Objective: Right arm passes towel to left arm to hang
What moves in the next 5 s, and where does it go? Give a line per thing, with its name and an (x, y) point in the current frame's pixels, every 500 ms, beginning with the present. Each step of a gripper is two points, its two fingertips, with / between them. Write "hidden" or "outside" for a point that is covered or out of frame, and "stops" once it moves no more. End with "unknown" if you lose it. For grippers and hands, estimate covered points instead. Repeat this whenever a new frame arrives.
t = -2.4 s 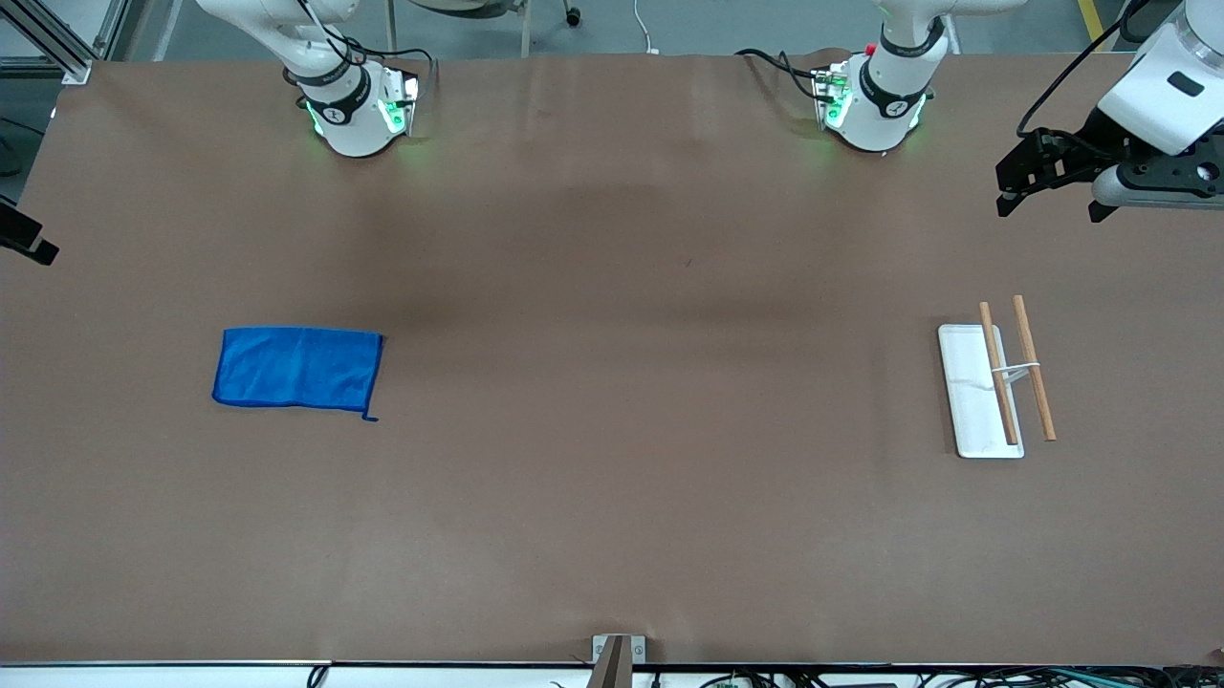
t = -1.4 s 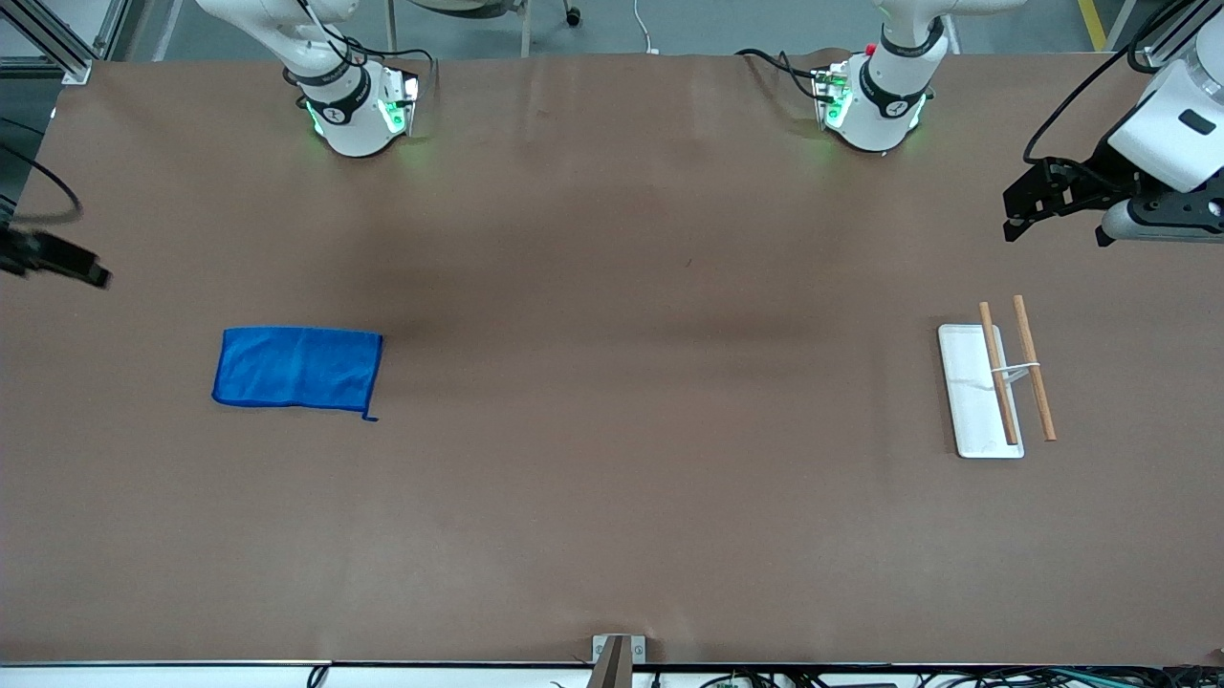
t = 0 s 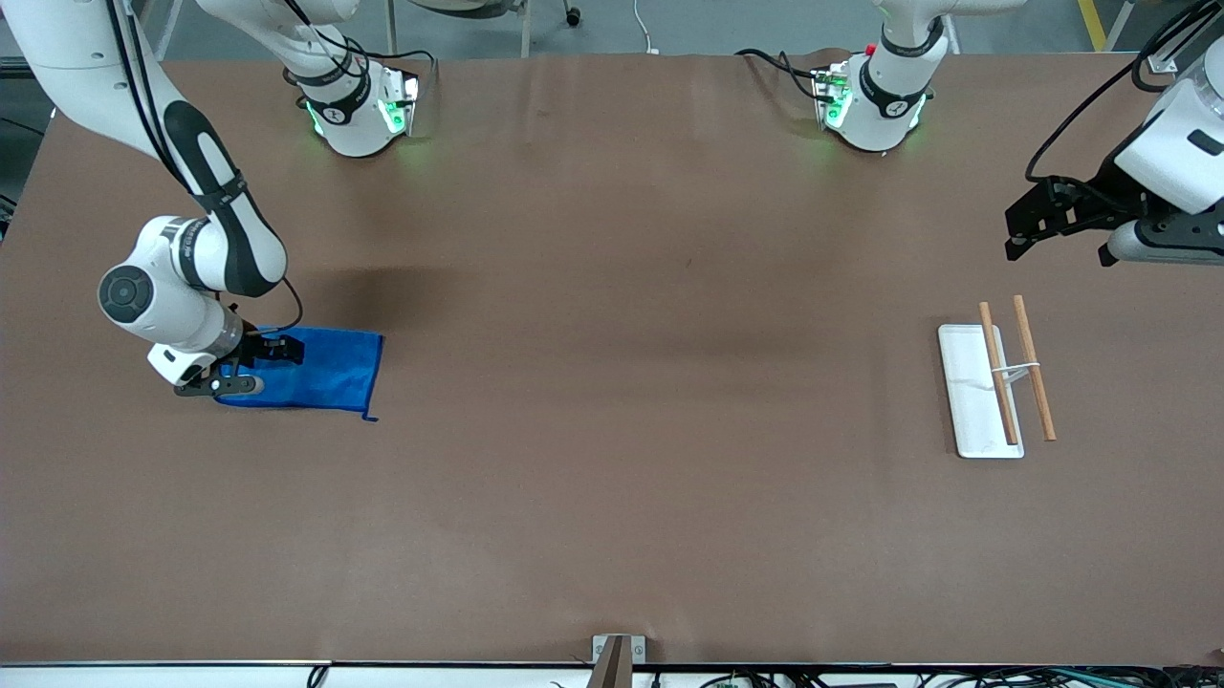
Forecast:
blue towel: (298, 367) (301, 368) (303, 368) (332, 366) (384, 366) (451, 354) (535, 330) (619, 306) (654, 296) (661, 303) (669, 311)
robot's left gripper: (1012, 254)/(1097, 260) (1008, 261)/(1093, 267) (1015, 263)/(1100, 269) (980, 258)/(1056, 269) (807, 316)/(855, 338) (674, 344)/(692, 372) (651, 331)/(649, 358) (683, 306)/(665, 324) (684, 298)/(665, 311) (695, 313)/(675, 324) (696, 331)/(693, 332)
robot's right gripper: (249, 361)/(294, 358) (260, 362)/(288, 359) (272, 352)/(276, 352) (254, 348)/(259, 348) (323, 347)/(327, 346) (448, 333)/(451, 331) (565, 300)/(568, 298) (642, 274)/(644, 272) stops

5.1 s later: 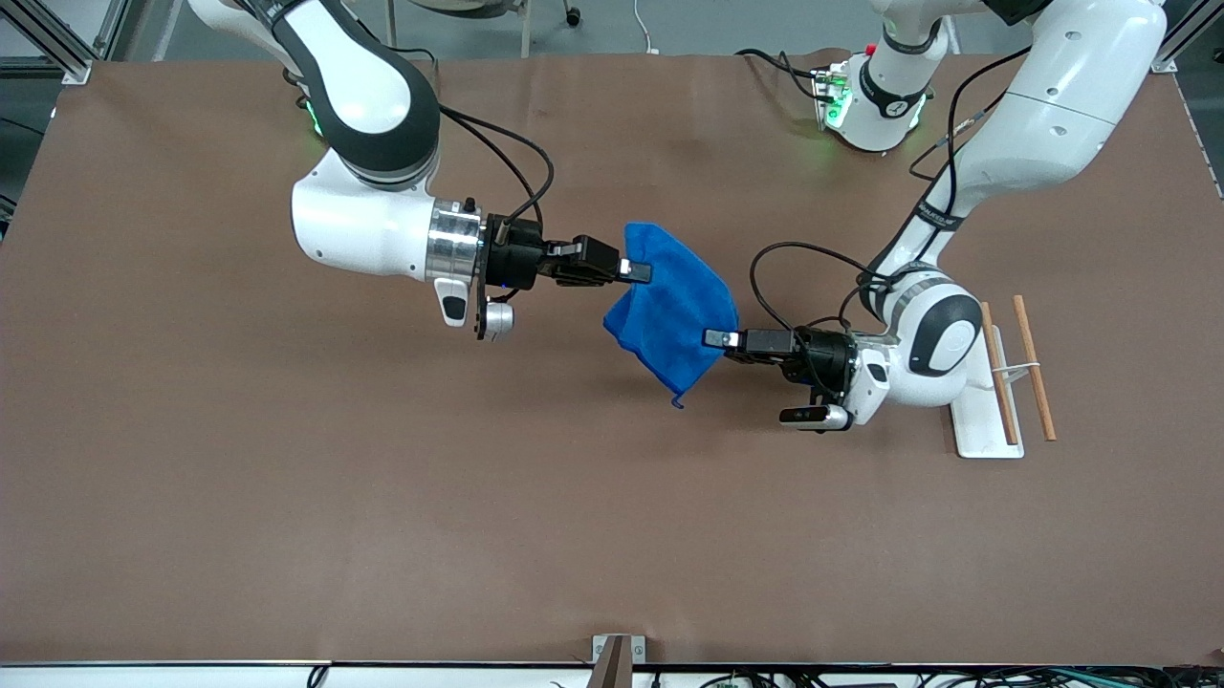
blue towel: (671, 313) (745, 371) (818, 429) (914, 422) (1011, 412) (1039, 392) (1035, 369) (1041, 366) (1048, 365) (1003, 374) (1000, 375)
robot's left gripper: (704, 336)/(703, 337) (721, 362)/(721, 362) (825, 405)/(825, 405) (943, 404)/(944, 403) (1076, 398)/(1078, 397) (1102, 389)/(1104, 389) (1096, 359)/(1098, 359) (1122, 355)/(1123, 354) (1130, 354)/(1132, 353) (1118, 360)/(1156, 353) (1136, 382)/(1200, 375)
robot's right gripper: (648, 275)/(651, 273) (607, 303)/(625, 294) (430, 357)/(471, 343) (240, 364)/(299, 362) (93, 310)/(163, 317) outside/(61, 240) outside/(45, 243) outside/(49, 240) outside/(36, 239) stops

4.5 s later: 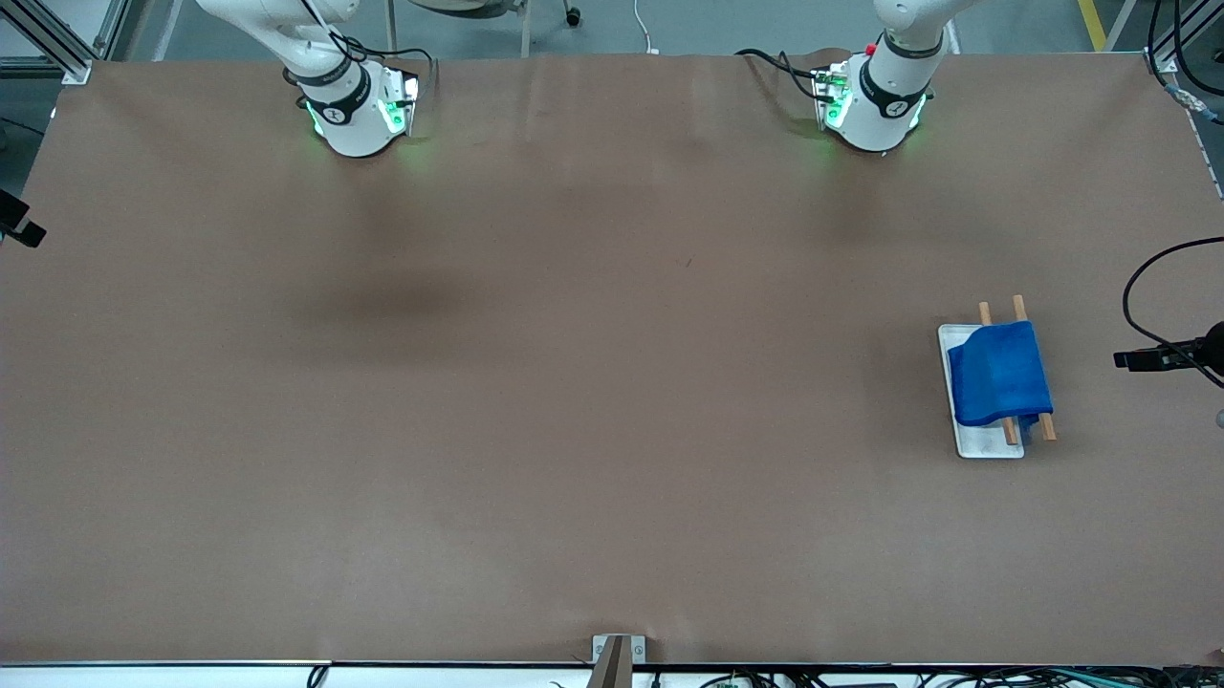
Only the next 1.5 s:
robot's left gripper: (1119, 360)/(1159, 353) (1134, 383)/(1198, 376) (1122, 357)/(1202, 355) (1118, 299)/(1211, 304)

